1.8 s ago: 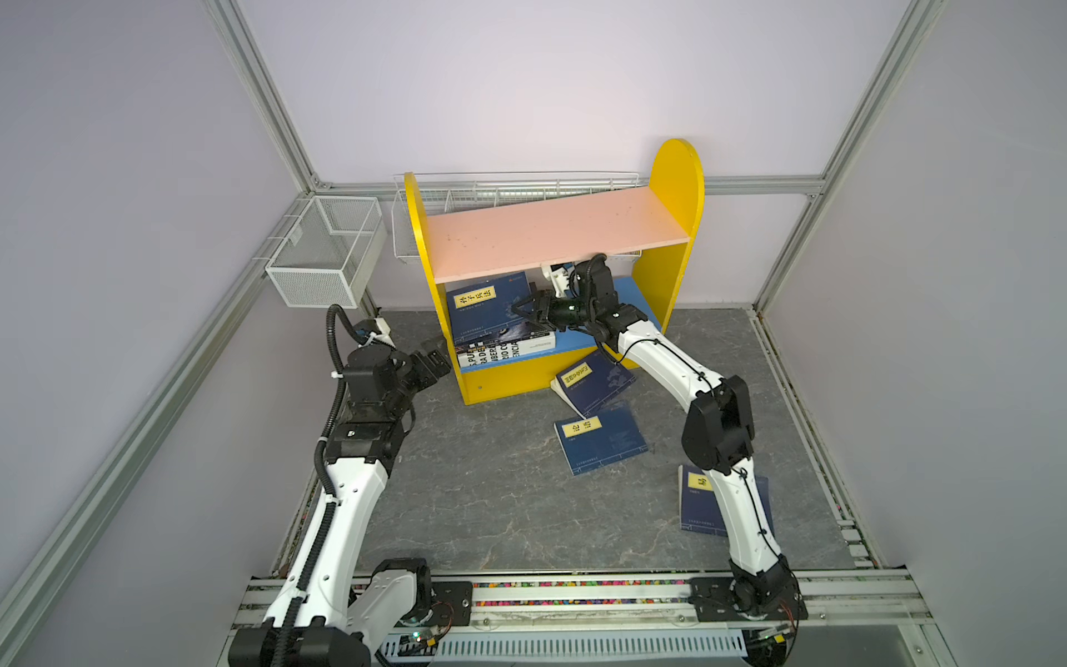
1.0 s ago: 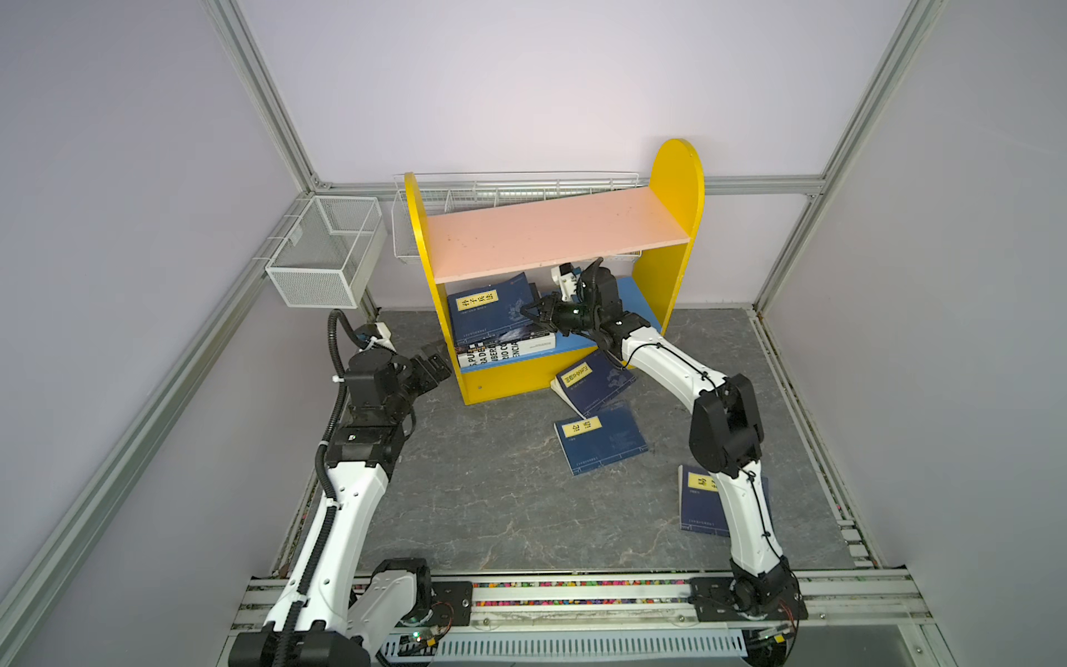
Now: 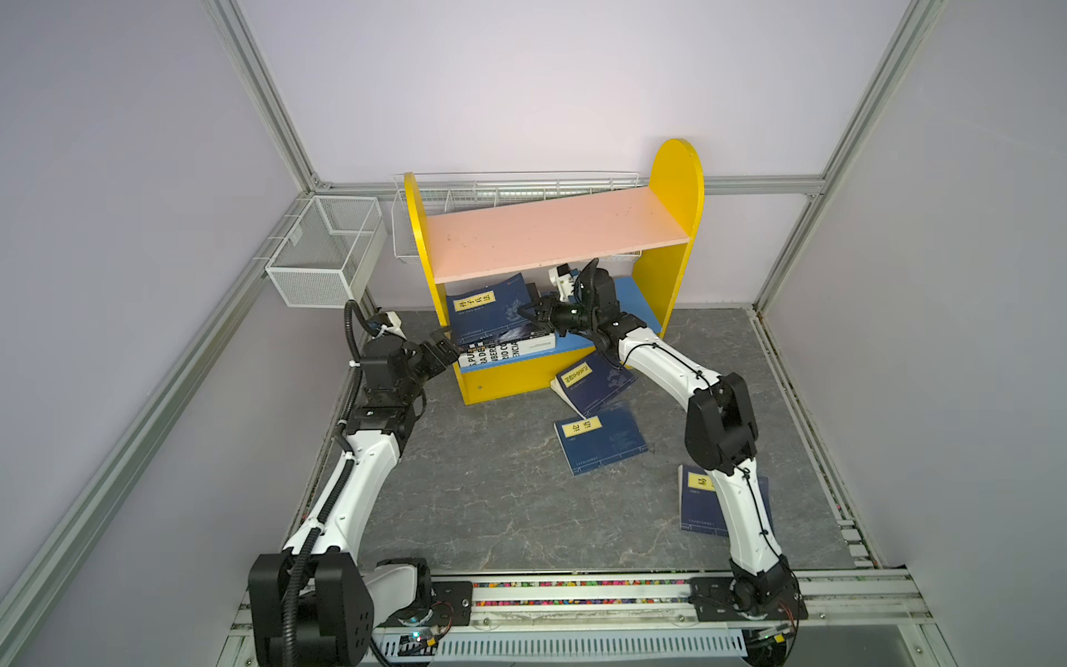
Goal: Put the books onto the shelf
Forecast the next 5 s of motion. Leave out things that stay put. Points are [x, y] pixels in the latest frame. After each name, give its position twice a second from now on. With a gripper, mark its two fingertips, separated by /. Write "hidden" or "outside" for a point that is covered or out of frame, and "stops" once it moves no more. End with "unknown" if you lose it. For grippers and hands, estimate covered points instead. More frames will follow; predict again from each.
yellow bookshelf: [558, 278] [558, 278] [558, 278] [558, 278] [558, 278] [558, 278] [558, 278] [558, 278] [560, 281] [569, 289] [580, 298]
robot's left gripper: [419, 351]/[453, 330] [431, 356]/[465, 335] [428, 358]/[461, 335] [428, 360]/[461, 335] [419, 345]/[455, 323] [414, 360]/[453, 343] [427, 350]/[466, 334] [437, 336]/[475, 320] [432, 325]/[469, 308] [432, 326]/[468, 307] [445, 338]/[480, 322]
robot's right gripper: [517, 311]/[519, 313] [517, 313]/[520, 315] [513, 308]/[522, 316] [529, 301]/[544, 307] [539, 306]/[556, 310] [612, 312]/[649, 310] [660, 306]/[701, 305] [658, 291]/[686, 289] [670, 292]/[675, 291] [680, 314]/[686, 314] [694, 336]/[705, 336]

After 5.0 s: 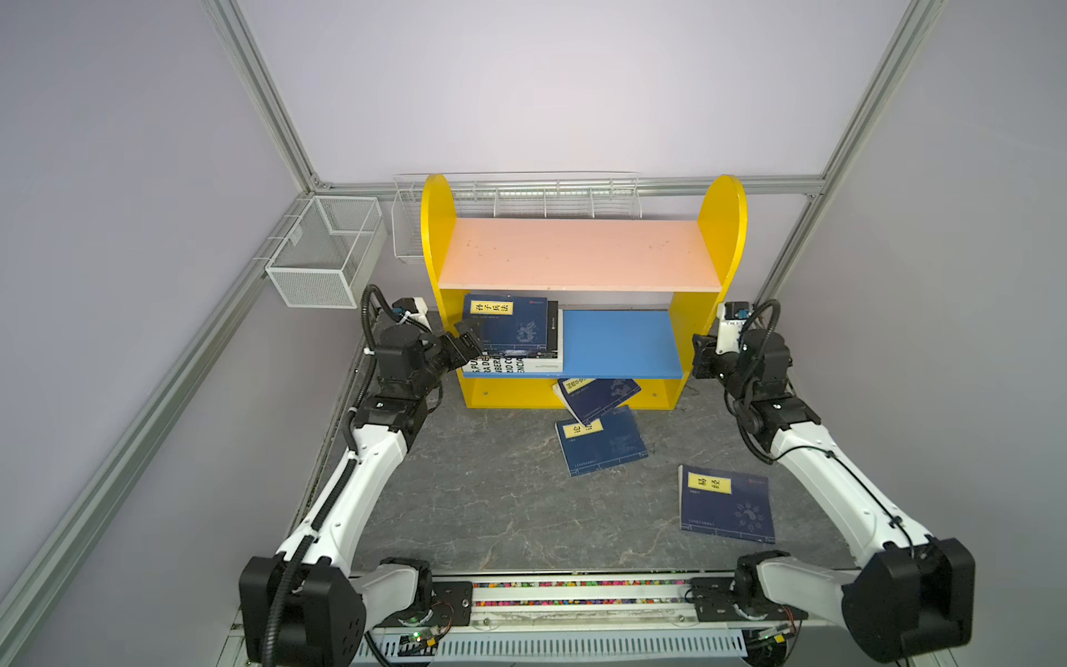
blue book with short yellow label: [600, 440] [600, 440] [600, 440] [603, 439] [617, 440] [634, 449] stops
robot's left gripper: [445, 338]/[481, 322] [473, 399]/[504, 383] [537, 434]/[562, 418] [561, 419]/[585, 407] [582, 415]/[605, 403] [590, 422]/[616, 411] [585, 410]/[610, 396] [592, 406]/[610, 391] [593, 405]/[602, 394] [596, 402]/[598, 400] [587, 406]/[588, 404]
robot's right gripper: [694, 336]/[705, 336] [723, 339]/[753, 345] [658, 421]/[677, 427] [636, 419]/[654, 423] [635, 419]/[654, 423] [638, 416]/[658, 419] [639, 420]/[660, 423] [641, 423]/[662, 425] [629, 415]/[648, 417] [630, 415]/[649, 416] [634, 403]/[659, 403]

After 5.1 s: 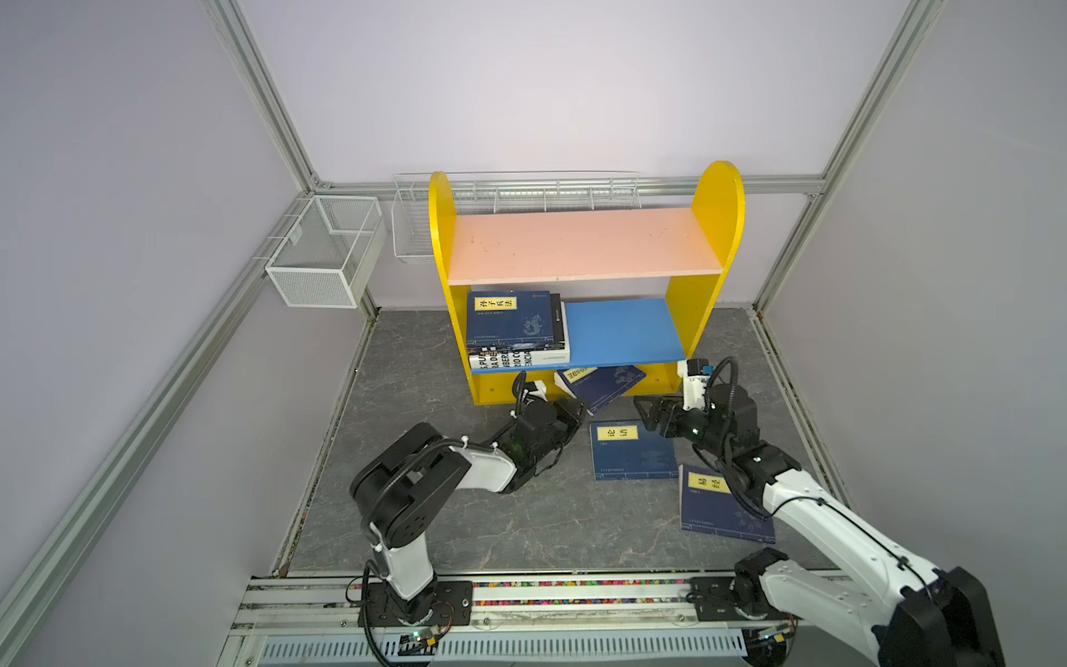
navy book with long yellow label: [600, 382] [581, 394] [567, 385] [579, 390] [577, 386] [567, 362] [547, 325] [525, 312] [509, 303] stops
robot's left gripper: [586, 405]/[588, 403] [548, 413]/[551, 412] [529, 413]/[531, 414] [535, 414]/[538, 415] [529, 409]/[532, 411] [477, 373]/[518, 375] [404, 382]/[458, 368] [400, 375]/[445, 354] [416, 357]/[457, 339] stops
robot's right gripper: [634, 399]/[661, 399] [632, 386]/[659, 385] [621, 404]/[630, 400] [615, 407]/[619, 407] [611, 412]/[611, 412] [605, 393]/[606, 393] [577, 336]/[578, 337] [552, 326]/[553, 327] [535, 315]/[537, 316] [533, 321]/[538, 323] [535, 310]/[547, 316]

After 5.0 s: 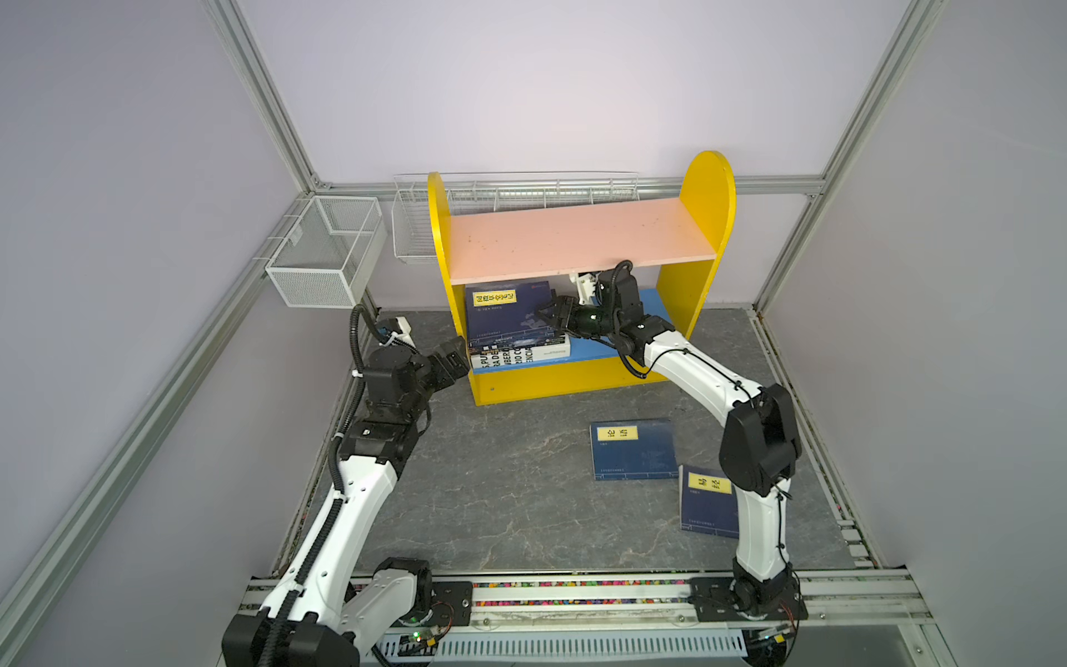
robot's left gripper: [422, 358]/[462, 340] [423, 361]/[462, 343] [432, 361]/[471, 346] [443, 363]/[480, 353] [442, 353]/[475, 342] [447, 359]/[480, 350] [447, 355]/[475, 347] [445, 369]/[475, 359] [449, 385]/[482, 377] [524, 444]/[557, 441] [583, 447]/[612, 442]
robot's right gripper: [535, 310]/[547, 316] [545, 314]/[555, 318] [541, 310]/[549, 313] [540, 307]/[549, 311] [538, 307]/[549, 311] [538, 307]/[548, 311] [538, 307]/[549, 311] [537, 307]/[551, 312] [563, 323]/[580, 326] [618, 401]/[650, 402] [653, 439]/[687, 448]

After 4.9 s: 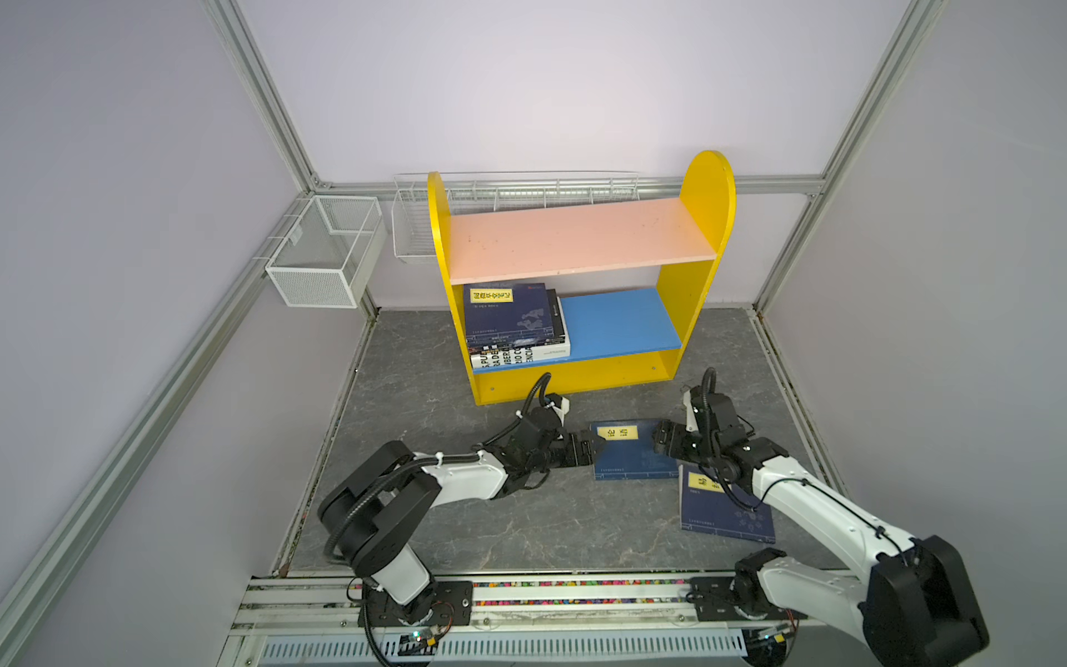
blue book with short yellow label: [634, 449] [631, 444] [629, 439] [628, 438] [618, 426] [587, 400] [561, 394] [559, 394] [557, 388] [560, 362] [555, 354]
robot's left gripper: [573, 447]/[605, 444] [595, 441]/[620, 434] [603, 436]/[630, 434] [604, 433]/[619, 433] [608, 423]/[612, 423] [558, 391]/[562, 392] [528, 392]/[531, 393] [528, 391]/[531, 393] [509, 384]/[531, 391] [472, 406]/[513, 404] [513, 391]/[535, 389]
robot's right gripper: [650, 435]/[685, 443] [654, 450]/[679, 458] [650, 439]/[665, 443] [647, 438]/[662, 442] [637, 424]/[660, 431] [634, 389]/[650, 387] [611, 402]/[610, 395] [594, 413]/[591, 409] [591, 407]/[591, 406] [592, 385]/[592, 384] [587, 376]/[587, 376]

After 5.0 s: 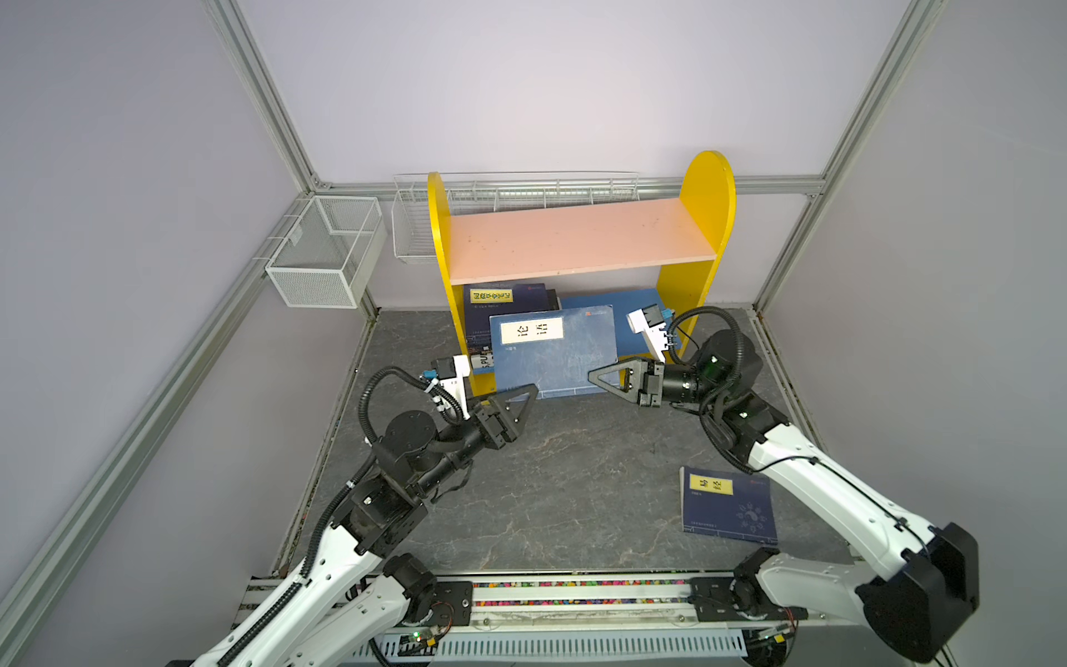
blue book with short yellow label: [555, 354] [552, 355] [550, 354] [549, 354] [550, 354] [540, 338] [525, 315] [515, 303] stops
robot's left gripper: [513, 391]/[535, 389] [524, 377]/[527, 377] [521, 376]/[524, 376] [520, 374]/[523, 374] [523, 374]/[526, 375] [447, 386]/[488, 373] [414, 401]/[462, 385] [409, 379]/[454, 359] [418, 354]/[457, 336] stops
robot's right gripper: [587, 376]/[587, 376] [583, 375]/[583, 375] [585, 365]/[582, 365] [583, 370]/[580, 370] [589, 374]/[588, 374] [580, 363]/[580, 363] [561, 332]/[562, 334] [551, 314]/[552, 315] [541, 306]/[543, 308] stops

